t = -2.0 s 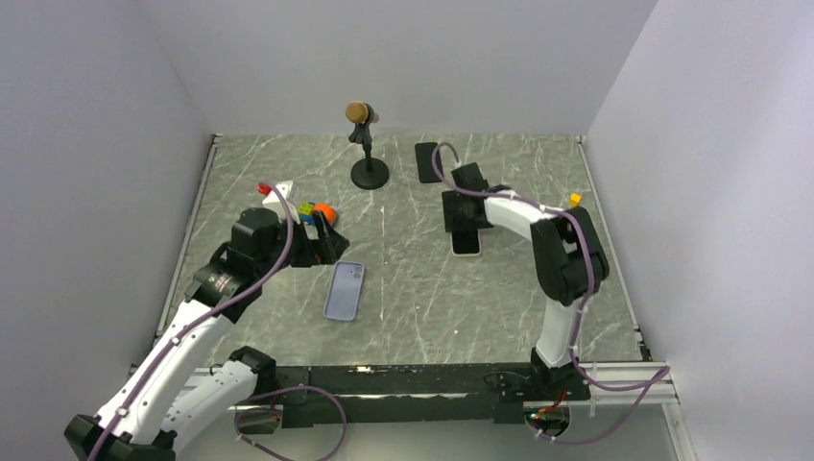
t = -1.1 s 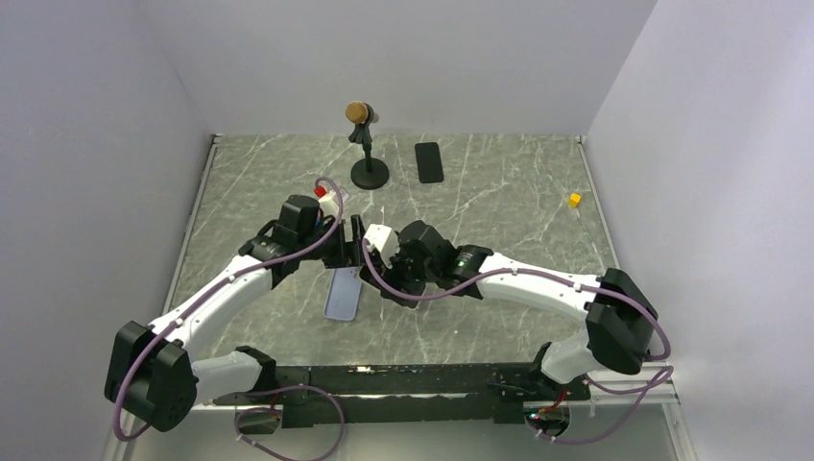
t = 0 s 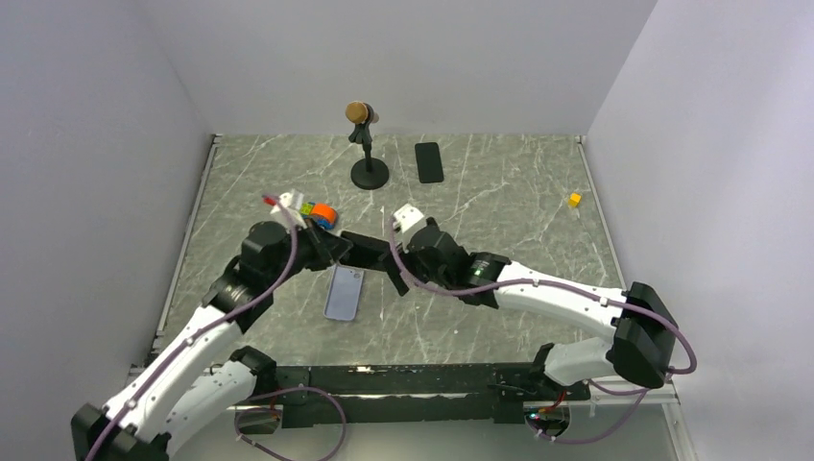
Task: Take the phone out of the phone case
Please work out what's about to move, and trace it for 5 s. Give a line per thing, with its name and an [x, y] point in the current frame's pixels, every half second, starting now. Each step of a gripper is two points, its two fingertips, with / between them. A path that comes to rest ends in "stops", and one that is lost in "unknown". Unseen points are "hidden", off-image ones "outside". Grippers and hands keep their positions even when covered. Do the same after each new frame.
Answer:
black smartphone: [362, 251] [362, 234] [365, 227] [374, 226] [389, 243] [398, 259] [397, 259] [399, 245] [406, 236] stops
beige phone case: [362, 251] [362, 234] [365, 227] [374, 226] [389, 243] [398, 259] [397, 259] [399, 245] [406, 236] stops
robot's left gripper: [348, 242]/[350, 242] [338, 230]/[339, 230] [346, 227]/[347, 227] [346, 227]/[346, 223] [324, 228]/[349, 225] [382, 268]/[391, 275] [389, 268]/[390, 269] [391, 254]/[392, 255] [385, 260]/[389, 262] [392, 263]/[393, 264] [394, 264]/[394, 264]
robot's right gripper: [392, 272]/[422, 248] [394, 242]/[412, 253] [384, 227]/[386, 231] [382, 220]/[382, 221] [409, 232]/[410, 232] [404, 254]/[405, 254] [399, 245]/[400, 244] [393, 235]/[393, 235] [406, 224]/[406, 225] stops

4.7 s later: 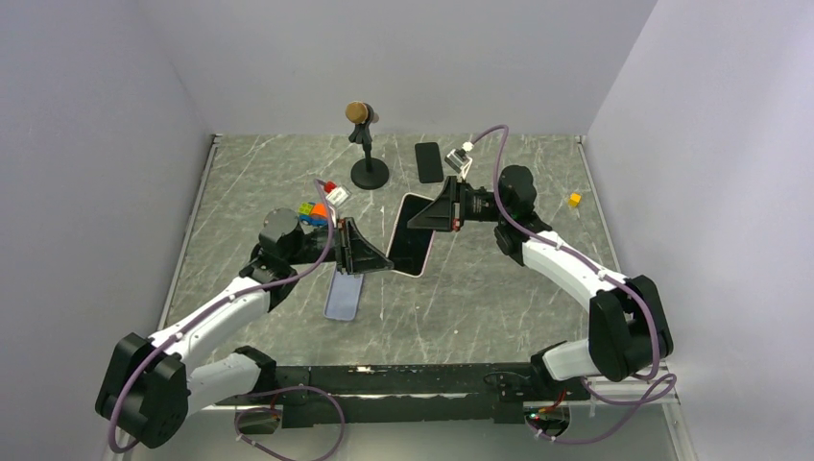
robot's left gripper: [394, 263]/[394, 265] [393, 262]/[393, 262] [389, 262]/[389, 262] [388, 273]/[388, 274] [381, 252]/[385, 279] [381, 246]/[389, 262] [391, 256]/[394, 263] [394, 260]/[395, 260] [392, 267]/[392, 268] [387, 249]/[391, 261] [390, 255]/[394, 275]
robot's right gripper: [408, 223]/[408, 223] [408, 220]/[408, 221] [399, 221]/[398, 222] [381, 225]/[380, 228] [392, 217]/[391, 220] [392, 215]/[392, 216] [393, 213]/[392, 214] [396, 210]/[395, 211] [387, 212]/[385, 214] [385, 219]/[384, 221] [392, 209]/[391, 212]

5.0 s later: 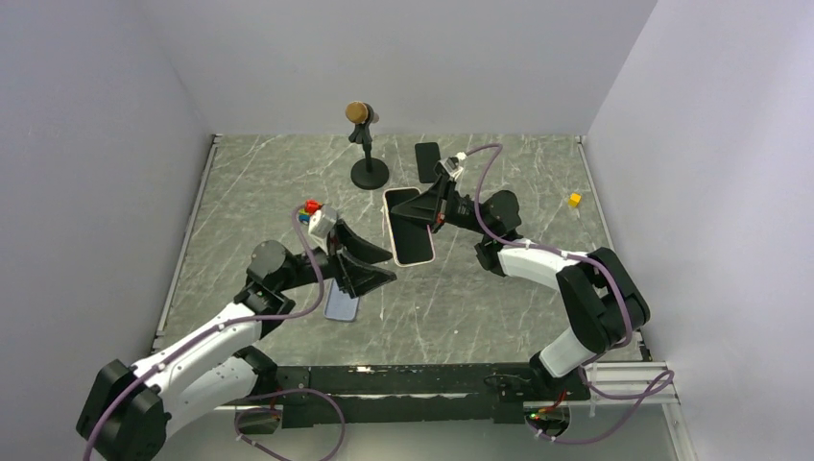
black smartphone: [408, 227] [410, 225] [410, 224] [410, 223] [411, 222] [412, 220] [412, 222] [413, 221] [416, 216] stops
beige phone case: [408, 227] [410, 225] [410, 224] [410, 223] [411, 222] [412, 220] [412, 222] [413, 221] [416, 216] stops
robot's left gripper: [392, 255]/[396, 274] [398, 253]/[401, 273] [401, 252]/[403, 268] [404, 257]/[404, 263] [404, 257]/[404, 262] [392, 249]/[395, 251] [374, 247]/[387, 258] [401, 253]/[401, 255] [400, 256]/[402, 257] [403, 254]/[406, 254] [404, 251]/[409, 250]

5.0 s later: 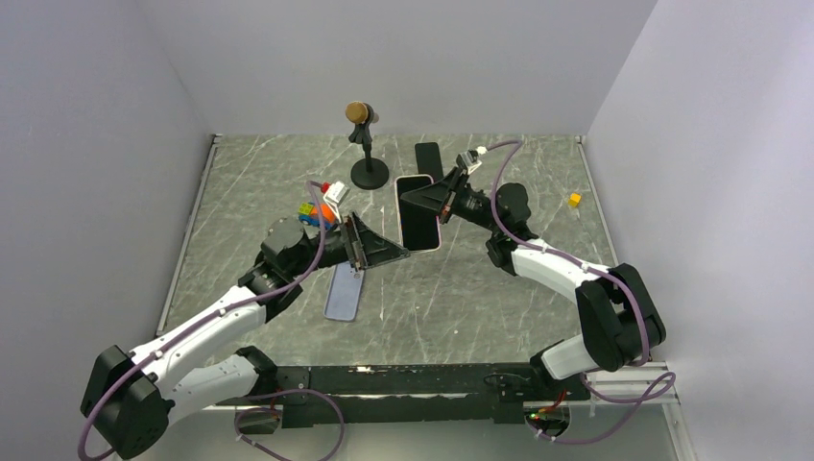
black smartphone: [417, 213] [415, 213] [412, 214] [404, 216] [391, 207] [378, 197] [375, 197] [368, 204] [360, 197] stops
beige phone case: [417, 213] [415, 213] [412, 214] [404, 216] [391, 207] [378, 197] [375, 197] [368, 204] [360, 197] stops
robot's left gripper: [404, 251]/[409, 250] [403, 250]/[409, 249] [405, 245]/[407, 244] [398, 245]/[399, 245] [376, 226]/[376, 226] [375, 228]/[375, 228] [374, 229]/[374, 229] [367, 238]/[366, 238] [361, 225]/[361, 225] [362, 234]/[362, 234] [357, 232]/[358, 232]
robot's right gripper: [401, 196]/[400, 198] [401, 195]/[401, 197] [396, 198]/[395, 199] [387, 202]/[387, 203] [394, 243]/[401, 246] [393, 235]/[396, 234] [391, 234]/[391, 234] [385, 240]/[385, 239] [380, 235]/[380, 233] [387, 248]/[392, 240] [394, 243]/[397, 243]

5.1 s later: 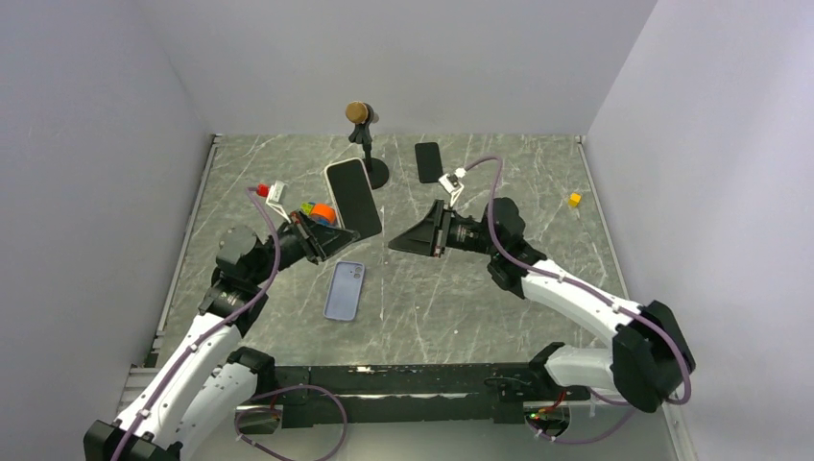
black smartphone: [354, 199] [352, 195] [351, 195] [349, 195] [355, 194] [360, 193] [360, 192] [363, 192] [391, 182] [416, 177] [419, 193]
beige phone case: [354, 199] [352, 195] [351, 195] [349, 195] [354, 195] [359, 194] [359, 192] [355, 201] [349, 235] [344, 267] [343, 284]
robot's left gripper: [357, 232]/[358, 232] [357, 229]/[357, 229] [358, 229]/[358, 229] [359, 230]/[359, 230] [348, 236]/[360, 239] [338, 235]/[351, 236] [346, 230]/[359, 232] [344, 227]/[357, 229] [346, 215]/[347, 215] [338, 281]/[339, 281] [337, 295]/[339, 295]
robot's right gripper: [389, 243]/[391, 244] [376, 231]/[375, 236] [375, 227]/[373, 231] [365, 220]/[365, 223] [366, 220]/[366, 220] [372, 214]/[371, 214] [372, 213]/[372, 214] [370, 216]/[370, 217] [369, 226]/[369, 227] [424, 201]/[424, 202] [428, 219]/[428, 219]

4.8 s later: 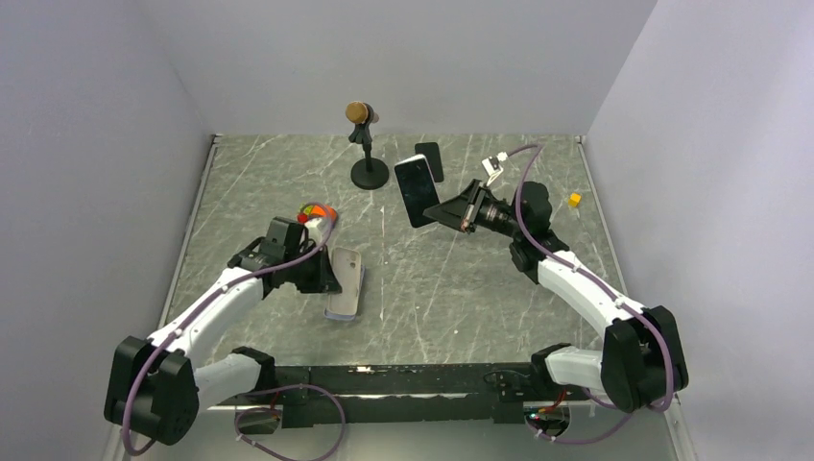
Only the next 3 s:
black smartphone: [417, 191] [421, 197] [437, 200] [463, 177] [459, 158] stops
robot's left gripper: [338, 289]/[339, 289] [337, 297]/[338, 297] [323, 296]/[346, 295] [317, 273]/[348, 275] [317, 251]/[348, 257] [314, 249]/[345, 255] [305, 242]/[337, 243]
robot's right gripper: [426, 212]/[426, 212] [430, 218]/[431, 218] [440, 217]/[440, 218] [468, 192]/[469, 193] [460, 171]/[462, 172] [452, 161]/[475, 173] [470, 206]/[504, 213]

